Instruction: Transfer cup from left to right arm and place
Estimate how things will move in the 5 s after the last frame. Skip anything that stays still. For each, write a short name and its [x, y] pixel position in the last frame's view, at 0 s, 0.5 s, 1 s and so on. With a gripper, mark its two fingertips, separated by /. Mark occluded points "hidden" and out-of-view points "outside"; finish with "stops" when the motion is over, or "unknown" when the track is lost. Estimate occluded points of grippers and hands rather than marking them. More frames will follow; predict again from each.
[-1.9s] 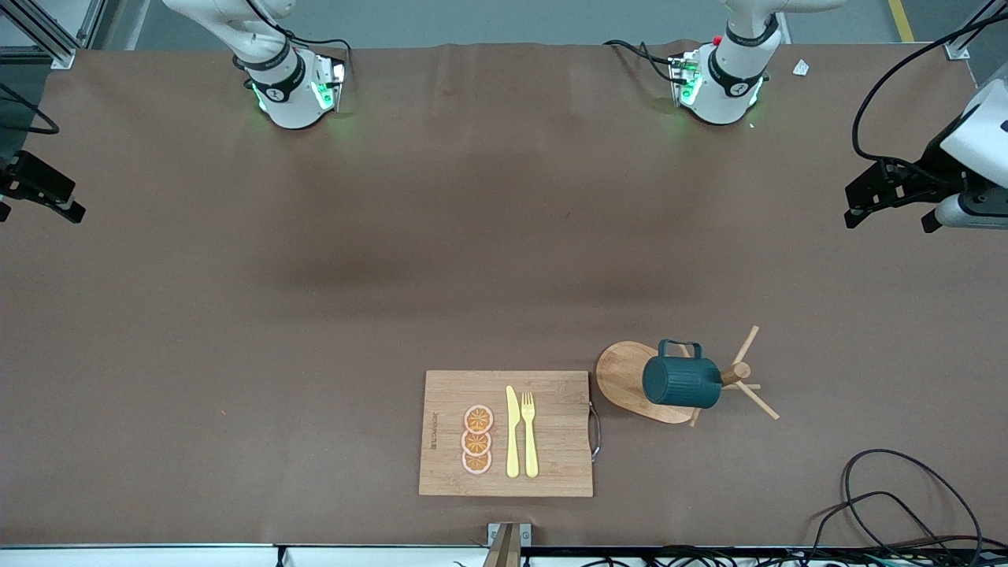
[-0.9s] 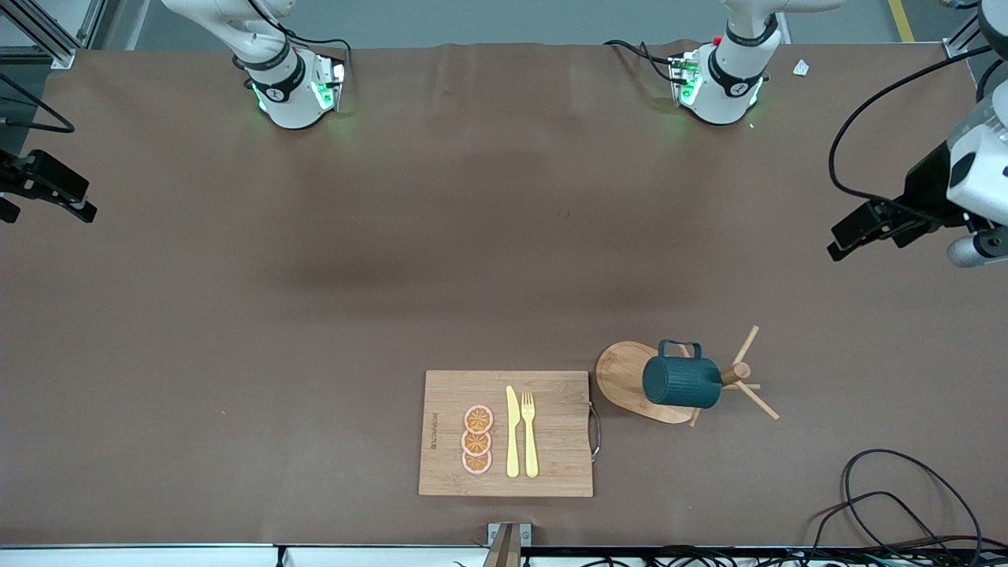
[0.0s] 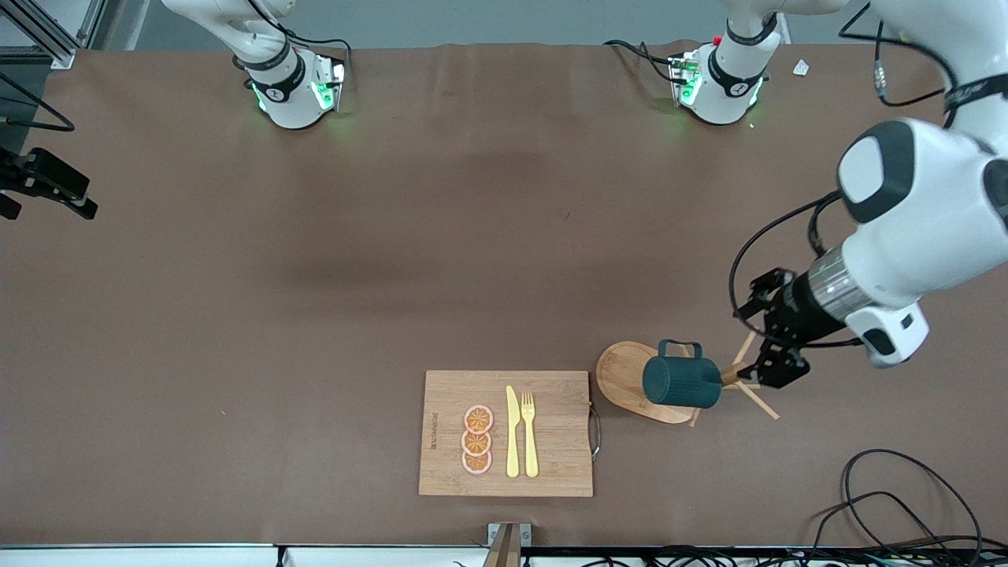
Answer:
dark teal mug: [682, 380] [682, 380] [679, 389] [678, 389] [660, 385] [618, 363] [541, 313] [490, 284] [471, 277] stops
robot's left gripper: [743, 374]/[738, 318] [701, 410]/[690, 356] [690, 418]/[680, 365] [679, 423]/[668, 372] [666, 422]/[659, 377] [629, 405]/[624, 358] [524, 337]/[534, 298] [457, 294]/[487, 272] [445, 288]/[483, 277] [453, 298]/[490, 291] [461, 293]/[496, 288]

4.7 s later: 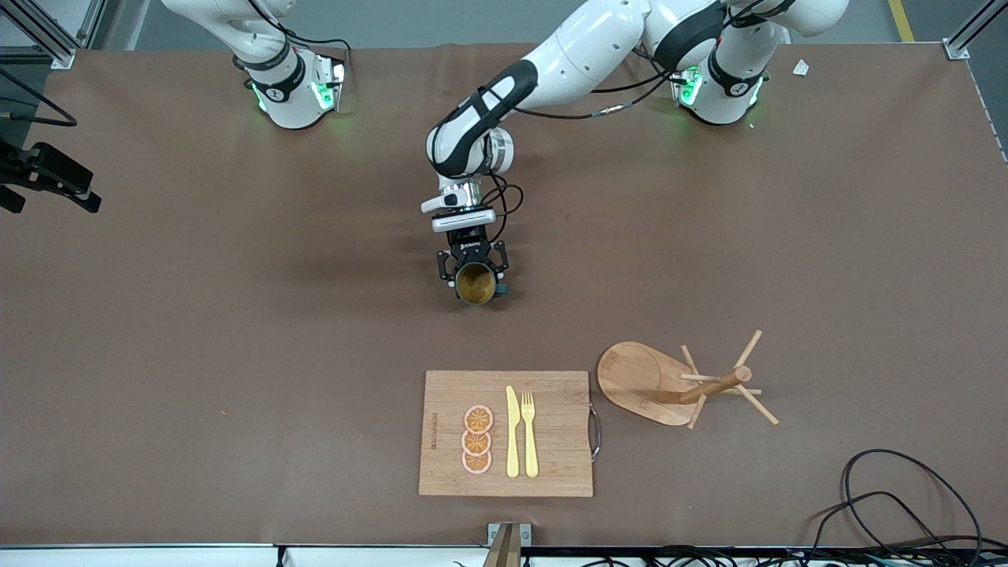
robot's left gripper: [461, 297]/[496, 291] [461, 291]/[496, 285] [453, 278]/[492, 271] [445, 262]/[485, 255] [436, 236]/[477, 224] [448, 238]/[498, 221] [518, 272]/[577, 261] [638, 303]/[704, 298] [727, 278]/[795, 276] [844, 246]/[915, 248] [870, 235]/[944, 236]
robot's right gripper: [25, 207]/[96, 206] [24, 206]/[95, 206] [33, 206]/[103, 205] [70, 211]/[140, 209] [146, 245]/[211, 244] [189, 274]/[251, 273] [251, 297]/[308, 298] [337, 288]/[390, 288] [378, 283]/[425, 283] [416, 267]/[460, 267] [424, 260]/[467, 260]

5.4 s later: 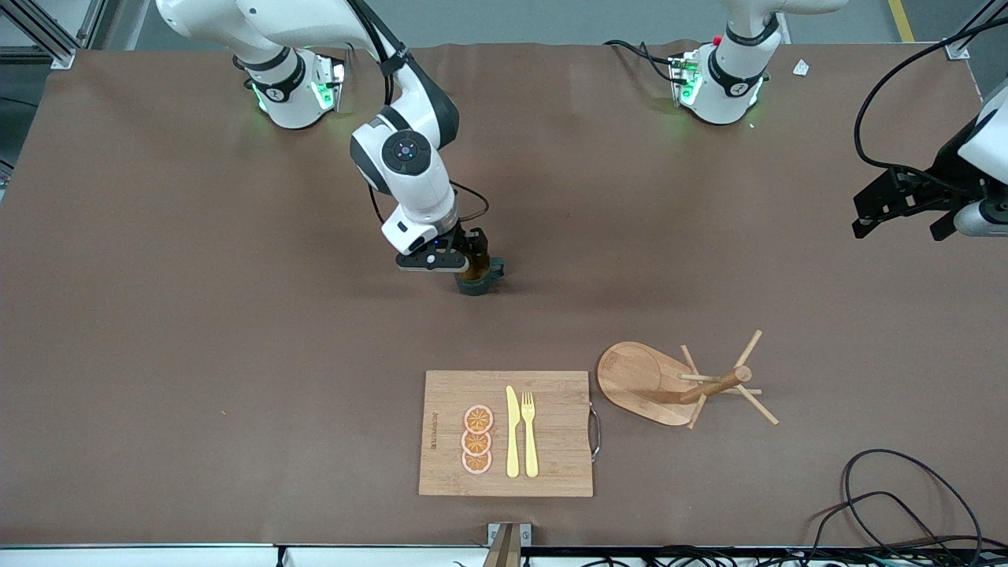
dark teal mug: [474, 269] [474, 269] [474, 269] [472, 270] [461, 273] [403, 241] [326, 235] [278, 247] [257, 250] [234, 254] [211, 258]
robot's right gripper: [432, 258]/[474, 258] [435, 265]/[470, 267] [444, 267]/[463, 268] [452, 268]/[455, 268] [442, 274]/[444, 274] [385, 218]/[387, 218] [280, 238]/[283, 238] [260, 254]/[263, 253] [208, 257]/[210, 255] [206, 270]/[208, 268] [205, 272]/[205, 270]

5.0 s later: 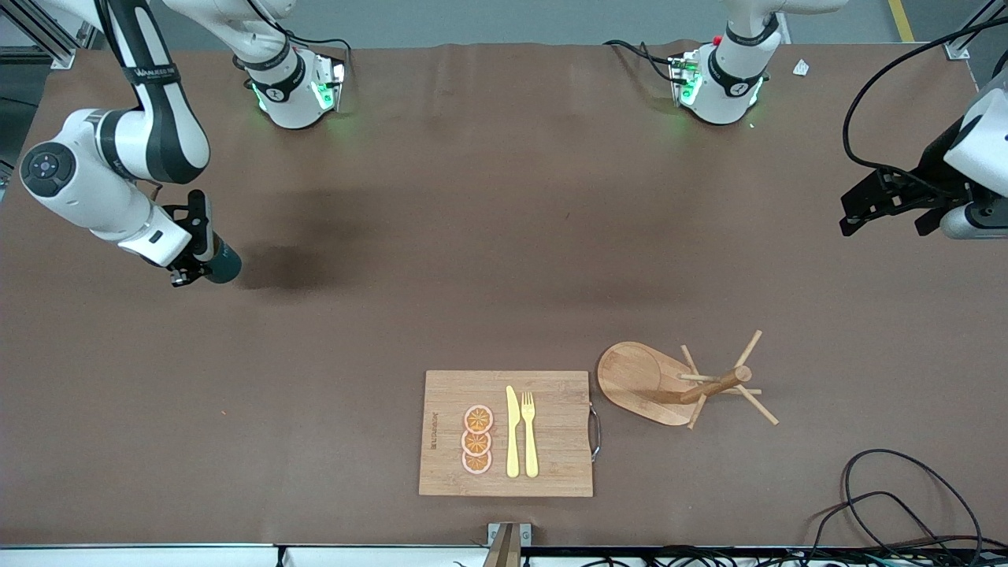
robot's left gripper: [846, 230]/[915, 230] [847, 230]/[916, 230] [848, 231]/[917, 230] [848, 231]/[917, 230] [848, 231]/[917, 230] [849, 231]/[918, 230] [854, 234]/[924, 232] [848, 225]/[917, 224] [846, 214]/[914, 214] [850, 205]/[919, 204] [844, 203]/[913, 203]
robot's right gripper: [206, 272]/[206, 270] [210, 281]/[209, 279] [207, 283]/[206, 282] [207, 281]/[205, 280] [202, 281]/[197, 275] [206, 283]/[190, 268] [204, 285]/[175, 260] [192, 288]/[174, 250] [161, 299]/[167, 250] [159, 292]/[198, 252] [144, 286]/[197, 270]

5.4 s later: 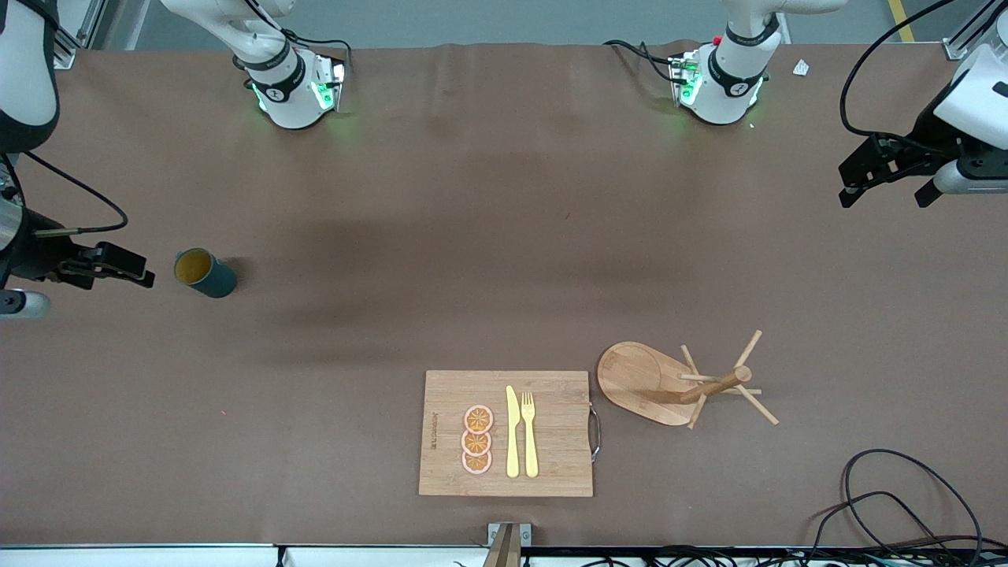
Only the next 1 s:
robot's right gripper: [92, 283]/[148, 281] [46, 271]/[110, 272] [27, 252]/[94, 253]

